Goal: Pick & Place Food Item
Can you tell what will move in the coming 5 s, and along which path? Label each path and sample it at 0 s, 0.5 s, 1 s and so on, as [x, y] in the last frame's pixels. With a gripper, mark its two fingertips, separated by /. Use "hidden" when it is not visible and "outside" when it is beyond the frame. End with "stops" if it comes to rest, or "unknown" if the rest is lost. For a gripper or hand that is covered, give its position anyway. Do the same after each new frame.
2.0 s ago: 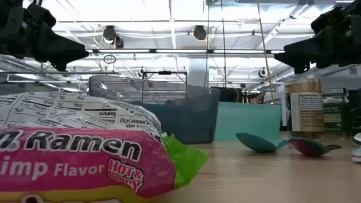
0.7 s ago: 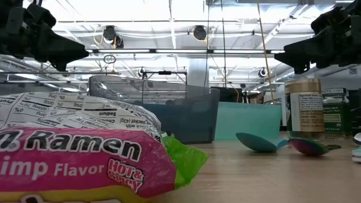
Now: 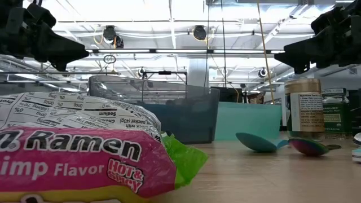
robot's left gripper: [89, 53]/[84, 47] [89, 53]/[84, 47] [89, 53]/[84, 47] [89, 53]/[84, 47] [89, 53]/[84, 47] [89, 53]/[84, 47] [89, 44]/[85, 36] [84, 45]/[81, 36] [46, 82]/[51, 72] [35, 98]/[45, 92] [30, 121]/[43, 119]

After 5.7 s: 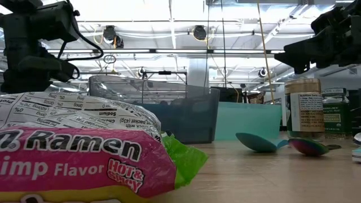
red ramen packet: hidden [17, 98] [72, 43] [124, 27] [140, 42] [150, 50] [156, 52] [157, 51] [163, 51] [196, 66] [221, 92]
robot's left gripper: [32, 121]/[33, 120] [31, 87]/[31, 86] [83, 16]/[83, 16] [127, 0]/[127, 0] [142, 19]/[142, 19] [152, 28]/[152, 28] [157, 32]/[157, 31] [159, 29]/[159, 29] [160, 28]/[161, 27] [157, 21]/[158, 20] [158, 24]/[158, 24]
robot's right gripper: [284, 52]/[275, 59] [284, 52]/[275, 59] [284, 52]/[275, 59] [284, 52]/[275, 59] [282, 39]/[274, 48] [272, 20]/[270, 32] [202, 12]/[205, 25] [161, 26]/[166, 39] [160, 35]/[161, 38] [194, 47]/[194, 47] [213, 87]/[213, 87]

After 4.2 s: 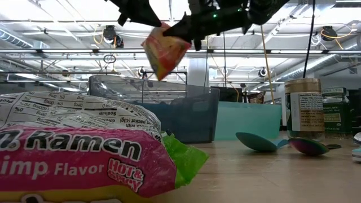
red ramen packet: [166, 50] [215, 77] [225, 103] [225, 105] [225, 108] stops
robot's left gripper: [160, 24]/[160, 24] [158, 22]/[158, 22] [158, 24]/[158, 24] [158, 24]/[158, 23] [158, 24]/[158, 24] [154, 24]/[159, 19] [105, 50]/[117, 37] [4, 54]/[27, 39] outside outside outside
robot's right gripper: [167, 35]/[167, 36] [208, 66]/[208, 66] [217, 95]/[217, 95] [220, 101]/[220, 101] [218, 98]/[223, 99] [219, 49]/[223, 54] [234, 11]/[232, 21] [244, 8]/[238, 20] outside/[246, 13] stops

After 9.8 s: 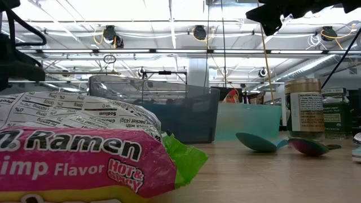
teal and yellow ramen packet: hidden hidden [73, 41] [157, 26] [176, 38] [180, 45] [181, 43] [186, 48] [195, 62] [203, 75] [208, 91]
robot's left gripper: outside [2, 66]/[3, 66] [91, 17]/[91, 17] [161, 2]/[161, 2] [182, 18]/[183, 18] [187, 16]/[188, 16] [193, 9]/[194, 9] [193, 10]/[193, 10] outside [152, 19]/[161, 8] [146, 25]/[155, 14]
robot's right gripper: outside/[246, 15] outside/[246, 15] outside/[242, 5] outside/[209, 13] [186, 16]/[192, 28] [189, 32]/[196, 41] [190, 32]/[195, 41] [192, 35]/[192, 36] [203, 33]/[203, 33] [212, 57]/[212, 57] [212, 87]/[212, 87]

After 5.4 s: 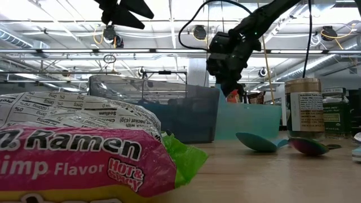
pink shrimp ramen packet: [90, 149] [90, 149] [90, 149] [90, 149] [90, 149] [90, 149] [90, 149] [94, 148] [99, 148] stops
yellow and white ramen packet: hidden hidden hidden hidden hidden hidden hidden hidden [36, 78] [89, 32] [160, 12]
robot's left gripper: [145, 27]/[154, 17] [145, 27]/[154, 17] [145, 27]/[154, 17] [145, 27]/[154, 17] [140, 35]/[144, 20] [66, 68]/[26, 41] [34, 123]/outside [21, 120]/outside [35, 48]/[34, 46] outside outside
robot's right gripper: [215, 98]/[215, 99] [217, 101]/[219, 103] [214, 89]/[219, 92] [201, 72]/[205, 75] [208, 34]/[209, 42] [218, 29]/[218, 38] [215, 26]/[215, 36] [215, 26]/[215, 36] [215, 26]/[215, 36] [212, 18]/[212, 28] outside/[208, 8]

